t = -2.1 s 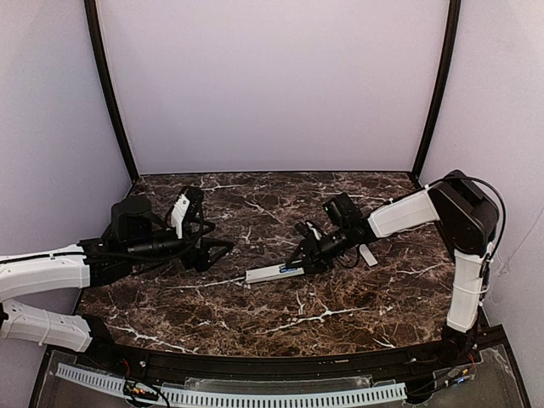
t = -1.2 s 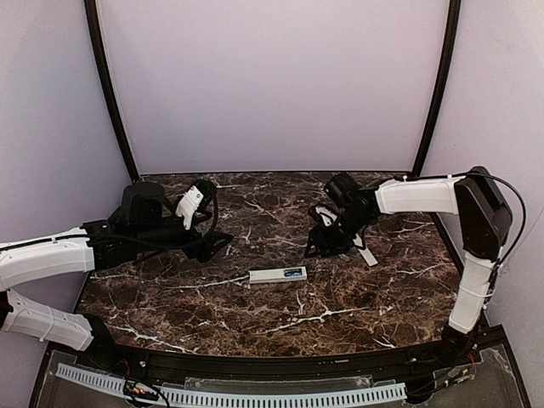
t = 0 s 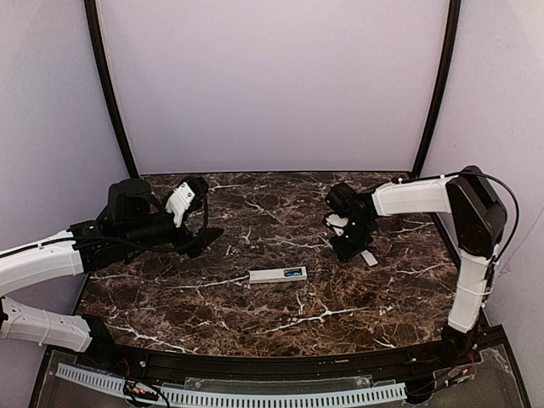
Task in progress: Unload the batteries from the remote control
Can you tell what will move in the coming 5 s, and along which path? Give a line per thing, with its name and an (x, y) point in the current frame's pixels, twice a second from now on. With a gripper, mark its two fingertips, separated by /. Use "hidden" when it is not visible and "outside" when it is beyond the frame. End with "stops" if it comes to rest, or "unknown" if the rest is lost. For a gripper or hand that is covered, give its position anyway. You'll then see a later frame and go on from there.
clear thin screwdriver: hidden hidden (317, 226) (304, 220) (294, 220) (286, 225) (283, 226) (282, 225) (281, 223) (281, 213) (283, 198)
robot's left gripper: (203, 205)/(223, 231) (205, 207)/(224, 233) (216, 207)/(230, 239) (243, 195)/(255, 199) (254, 208)/(266, 203) (262, 212)/(272, 205) (267, 214)/(271, 212) (270, 210)/(270, 210) (265, 206)/(265, 206) (262, 193)/(262, 193) (260, 177)/(260, 177)
robot's right gripper: (341, 259)/(349, 254) (342, 258)/(346, 255) (321, 236)/(324, 234) (313, 240)/(316, 238) (309, 242)/(312, 238) (302, 243)/(305, 239) (298, 244)/(301, 239) (295, 246)/(301, 237) (292, 241)/(316, 222) (292, 212)/(306, 214) (290, 196)/(292, 203)

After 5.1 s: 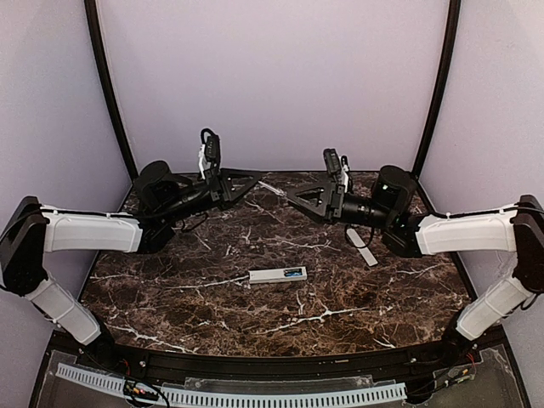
clear thin screwdriver: (283, 194) (282, 190) (281, 186) (280, 183) (280, 180) (280, 180) (281, 181) (284, 183) (292, 188) (307, 196) (324, 204)
robot's left gripper: (260, 176)/(260, 176) (257, 172)/(257, 172) (255, 168)/(255, 168) (254, 166)/(254, 166) (255, 164)/(255, 164) (255, 164)/(255, 164) (256, 166)/(256, 166) (256, 166)/(256, 166) (239, 178)/(253, 174) (207, 179)/(232, 196) (222, 210)/(238, 239)
robot's right gripper: (289, 193)/(290, 200) (285, 181)/(284, 187) (282, 179)/(282, 184) (280, 176)/(280, 182) (279, 177)/(279, 183) (279, 178)/(280, 184) (278, 178)/(279, 181) (279, 179)/(279, 181) (290, 186)/(292, 188) (308, 193)/(310, 194) (323, 202)/(326, 202)

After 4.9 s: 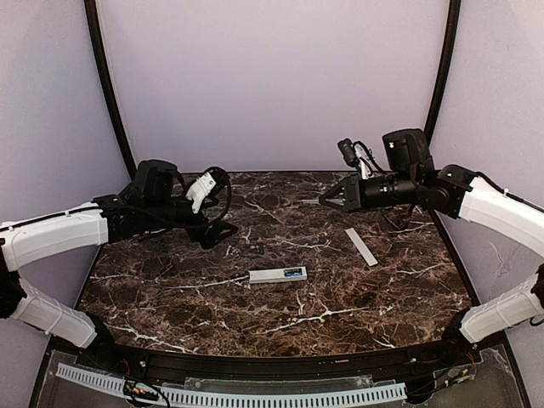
white remote control: (278, 275) (278, 275) (278, 275) (278, 275) (278, 275) (278, 274) (278, 274) (275, 260) (270, 223) (259, 217) (259, 220)
clear thin screwdriver: (323, 201) (328, 222) (334, 238) (336, 248) (337, 249) (338, 252) (339, 252) (342, 249) (339, 231) (337, 214) (325, 210)
blue battery: (292, 274) (292, 274) (292, 274) (292, 274) (292, 274) (292, 274) (292, 273) (290, 258) (285, 220) (273, 214) (274, 217)
robot's left gripper: (219, 203)/(237, 230) (241, 240)/(249, 267) (253, 252)/(257, 279) (258, 258)/(261, 283) (263, 266)/(267, 285) (264, 269)/(267, 283) (266, 271)/(267, 283) (263, 267)/(264, 276) (255, 224)/(259, 234) (241, 219)/(245, 230) (242, 221)/(246, 232)
robot's right gripper: (321, 200)/(324, 200) (326, 220)/(330, 220) (328, 237)/(331, 237) (333, 246)/(336, 246) (333, 248)/(336, 248) (335, 250)/(338, 250) (336, 251)/(339, 251) (339, 252)/(342, 251) (335, 229)/(339, 229) (336, 213)/(339, 213) (319, 210)/(323, 209)

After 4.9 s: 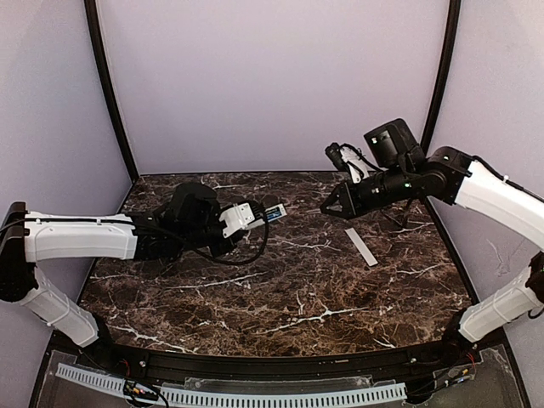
white remote control: (258, 218) (271, 233) (268, 236) (268, 236) (268, 238) (268, 238) (268, 238) (267, 238) (268, 240) (265, 242) (262, 244)
clear thin screwdriver: (326, 209) (314, 214) (312, 218) (310, 223) (310, 227) (308, 230) (306, 232) (305, 231) (310, 234) stops
blue battery: (272, 215) (285, 231) (283, 235) (283, 235) (284, 236) (283, 236) (283, 236) (282, 236) (283, 239) (281, 240) (278, 242)
robot's left gripper: (241, 220)/(245, 230) (251, 233)/(255, 244) (251, 237)/(255, 248) (251, 236)/(255, 247) (252, 237)/(256, 248) (252, 239)/(256, 250) (252, 240)/(256, 250) (252, 240)/(256, 251) (252, 243)/(255, 254) (253, 241)/(257, 252) (248, 245)/(252, 255)
robot's right gripper: (322, 209)/(326, 208) (309, 215)/(313, 214) (309, 217)/(313, 216) (309, 224)/(313, 224) (309, 229)/(313, 228) (309, 230)/(313, 229) (307, 231)/(311, 231) (305, 231)/(310, 230) (309, 234)/(313, 234) (313, 232)/(316, 232) (307, 238)/(310, 239)

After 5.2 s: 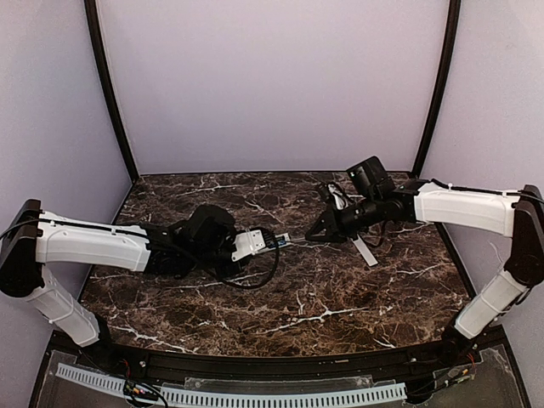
white remote control: (261, 245) (257, 251) (253, 257) (251, 259) (253, 255) (267, 255) (271, 244) (275, 233) (278, 226) (283, 226) (266, 253)
clear thin screwdriver: (307, 238) (305, 243) (304, 248) (304, 249) (303, 244) (301, 245) (305, 239) (319, 219) (338, 206) (353, 208) (352, 213)
blue battery: (277, 243) (273, 251) (270, 256) (266, 257) (267, 274) (280, 385) hidden hidden hidden hidden hidden
robot's left gripper: (248, 245)/(251, 256) (243, 251)/(245, 262) (240, 255)/(242, 267) (236, 257)/(239, 269) (235, 255)/(238, 266) (248, 257)/(250, 269) (249, 252)/(252, 264) (255, 235)/(258, 247) (257, 230)/(261, 242) (265, 231)/(271, 240) (254, 258)/(262, 263)
robot's right gripper: (306, 238)/(309, 239) (302, 244)/(305, 245) (303, 247)/(305, 248) (302, 247)/(303, 249) (302, 244)/(302, 246) (296, 245)/(296, 247) (299, 240)/(299, 242) (312, 221)/(313, 223) (332, 207)/(335, 208) (350, 208)/(353, 209) (349, 212)/(353, 213)

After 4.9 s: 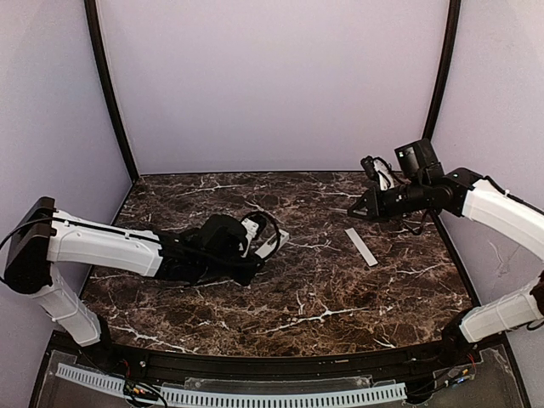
white remote control: (267, 249) (262, 278) (262, 282) (263, 285) (262, 286) (263, 283) (264, 279) (266, 278) (269, 279) stops
clear thin screwdriver: (352, 212) (350, 219) (349, 222) (348, 226) (342, 230) (331, 239) (317, 253) (307, 261) (302, 264) stops
robot's left gripper: (254, 258)/(262, 263) (250, 286)/(259, 290) (251, 290)/(262, 295) (247, 290)/(269, 302) (254, 284)/(269, 293) (259, 283)/(267, 288) (261, 276)/(268, 282) (263, 277)/(270, 282) (265, 279)/(272, 284) stops
robot's right gripper: (349, 212)/(353, 213) (347, 218)/(350, 219) (347, 222)/(350, 223) (345, 227)/(348, 228) (338, 230)/(341, 231) (325, 240)/(328, 241) (314, 255)/(318, 258) (304, 262)/(307, 265) (299, 262)/(302, 264) stops

